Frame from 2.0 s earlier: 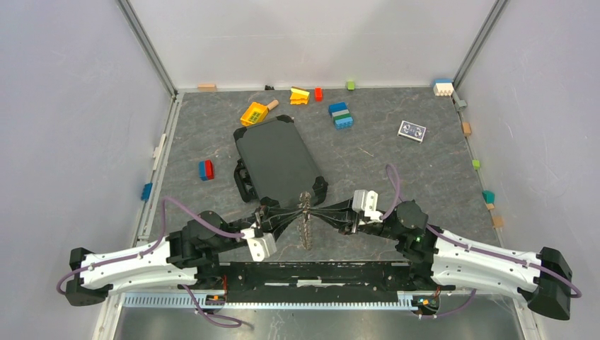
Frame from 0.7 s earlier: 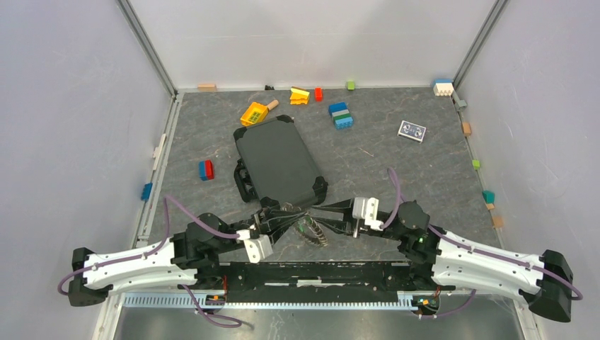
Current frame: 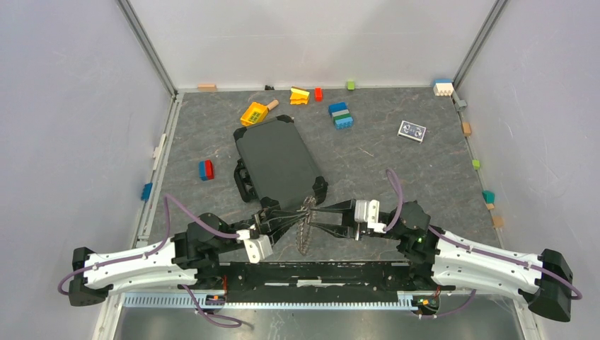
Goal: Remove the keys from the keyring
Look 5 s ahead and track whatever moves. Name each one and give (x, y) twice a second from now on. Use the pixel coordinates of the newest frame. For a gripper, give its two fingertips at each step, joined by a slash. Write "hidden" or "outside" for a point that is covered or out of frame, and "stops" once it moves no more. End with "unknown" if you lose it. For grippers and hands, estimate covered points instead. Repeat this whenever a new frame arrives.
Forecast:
large metal keyring with small rings: (306, 225) (305, 224) (306, 226) (307, 229) (311, 213) (314, 210) (315, 212) (317, 211) (318, 212) (310, 216) (306, 217)
green-headed key: (305, 219) (304, 220) (305, 221) (305, 222) (309, 205) (311, 202) hidden hidden hidden (308, 209) (303, 209)
robot's left gripper: (308, 214)/(308, 214) (309, 216)/(309, 216) (310, 216)/(310, 216) (310, 217)/(310, 217) (301, 204)/(304, 217) (312, 197)/(314, 208) (313, 193)/(315, 202) (315, 196)/(316, 200) (318, 200)/(318, 200) (307, 205)/(307, 205) (304, 205)/(304, 205)
robot's right gripper: (308, 221)/(310, 210) (309, 218)/(309, 211) (307, 218)/(307, 215) (308, 216)/(308, 216) (313, 200)/(313, 200) (316, 198)/(316, 198) (316, 199)/(316, 199) (317, 200)/(317, 200) (320, 201)/(320, 201) (323, 205)/(325, 195) (314, 218)/(317, 203)

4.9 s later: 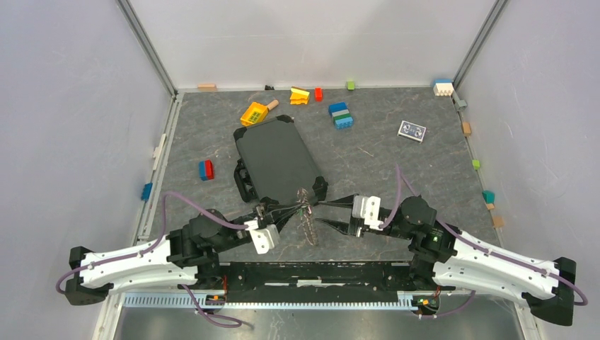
large metal keyring with small rings: (307, 217) (305, 215) (304, 216) (303, 218) (302, 220) (302, 222) (302, 223) (301, 223) (303, 226) (305, 229) (305, 231)
green-headed key: (304, 209) (302, 209) (302, 210) (301, 212) (299, 214) (296, 221) (297, 223) (302, 217) (303, 220) (304, 222) (305, 224)
robot's left gripper: (304, 205)/(304, 205) (303, 204)/(303, 204) (304, 204)/(304, 204) (301, 206)/(301, 206) (303, 209)/(303, 209) (305, 211)/(305, 211) (306, 211)/(306, 211) (304, 212)/(304, 212) (305, 217)/(305, 217) (308, 219)/(308, 219) (308, 221)/(308, 221)
robot's right gripper: (315, 217)/(318, 204) (309, 220)/(311, 204) (305, 218)/(307, 205) (309, 210)/(309, 210) (308, 210)/(308, 210) (303, 212)/(303, 212) (303, 218)/(303, 214) (318, 211)/(320, 203) (311, 220)/(311, 211) (308, 222)/(308, 217) (307, 222)/(307, 218)

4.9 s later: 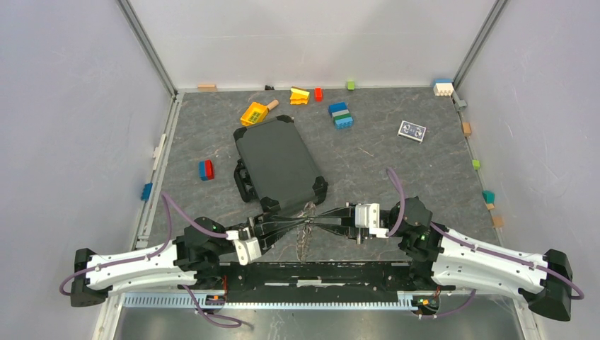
large metal keyring with small rings: (305, 231) (305, 230) (307, 226) (312, 214) (316, 212) (318, 216) (319, 216) (320, 217) (318, 217) (306, 220) (304, 224)
green-headed key: (305, 224) (304, 224) (305, 220) (310, 205) hidden hidden hidden hidden hidden (305, 215) (306, 217)
robot's left gripper: (308, 221)/(308, 221) (308, 222)/(308, 222) (303, 216)/(304, 221) (297, 192)/(304, 212) (312, 196)/(316, 212) (317, 197)/(320, 209) (320, 200)/(322, 208) (322, 205)/(322, 205) (320, 207)/(320, 207) (308, 210)/(308, 210) (307, 212)/(307, 212)
robot's right gripper: (307, 222)/(307, 218) (307, 220)/(307, 220) (309, 215)/(309, 215) (317, 201)/(317, 201) (323, 199)/(323, 199) (323, 203)/(323, 203) (322, 204)/(322, 204) (323, 204)/(323, 204) (322, 206)/(322, 201) (323, 214)/(324, 202) (313, 220)/(314, 207)

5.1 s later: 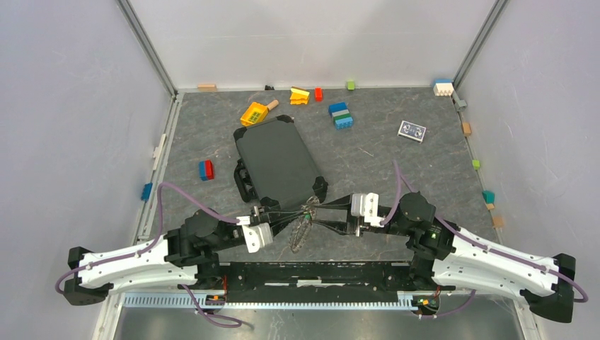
green-headed key: (307, 217) (302, 219) (295, 222) (297, 221) (294, 229) (298, 228) (308, 220) (303, 221) stops
robot's right gripper: (311, 219)/(312, 206) (307, 214)/(308, 206) (308, 208)/(308, 208) (308, 212)/(308, 212) (306, 218)/(306, 218) (308, 225)/(308, 221) (316, 224)/(317, 214) (312, 221)/(313, 215) (308, 220)/(309, 214) stops

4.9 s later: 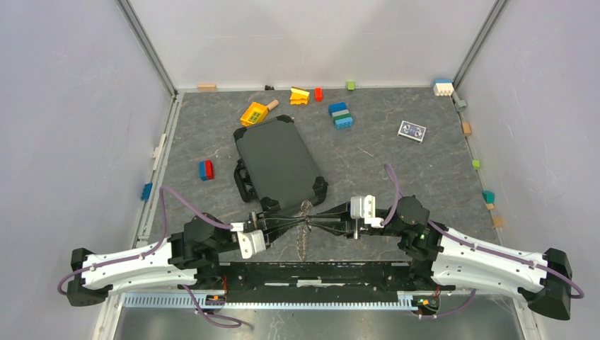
large metal keyring with small rings: (304, 230) (306, 227) (309, 225) (313, 218) (317, 217) (319, 218) (319, 218) (320, 221) (317, 227) (313, 228) (310, 232)
green-headed key: (304, 223) (306, 218) (308, 214) (311, 209) (313, 208) (314, 211) (316, 212) (318, 214) (314, 221) (308, 222) (307, 225)
robot's left gripper: (308, 220)/(308, 220) (308, 219)/(308, 219) (307, 213)/(309, 226) (297, 191)/(305, 213) (310, 199)/(313, 211) (315, 204)/(317, 216) (318, 208)/(319, 213) (321, 210)/(321, 210) (317, 217)/(317, 217) (310, 219)/(310, 219) (309, 222)/(309, 222)
robot's right gripper: (306, 221)/(306, 217) (306, 219)/(306, 219) (309, 218)/(309, 218) (318, 201)/(318, 201) (323, 206)/(323, 206) (322, 206)/(322, 206) (322, 208)/(322, 208) (322, 209)/(322, 209) (323, 212)/(323, 207) (323, 218)/(324, 209) (319, 220)/(321, 212)

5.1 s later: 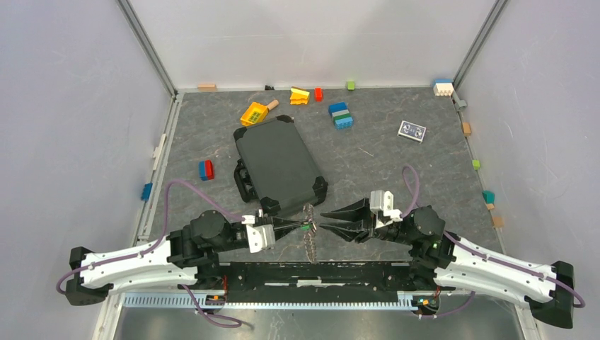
black-headed key: (313, 227) (313, 229) (313, 230) (314, 233) (313, 233) (312, 234) (311, 235) (310, 234) (318, 225) (341, 206) (361, 209)
robot's right gripper: (319, 222)/(320, 214) (315, 224)/(315, 218) (313, 223)/(313, 219) (313, 222)/(313, 222) (312, 223)/(312, 223) (311, 223)/(311, 223) (310, 223)/(310, 223) (309, 226)/(309, 226) (314, 220)/(314, 220) (344, 200)/(344, 200) (363, 214)/(368, 212)

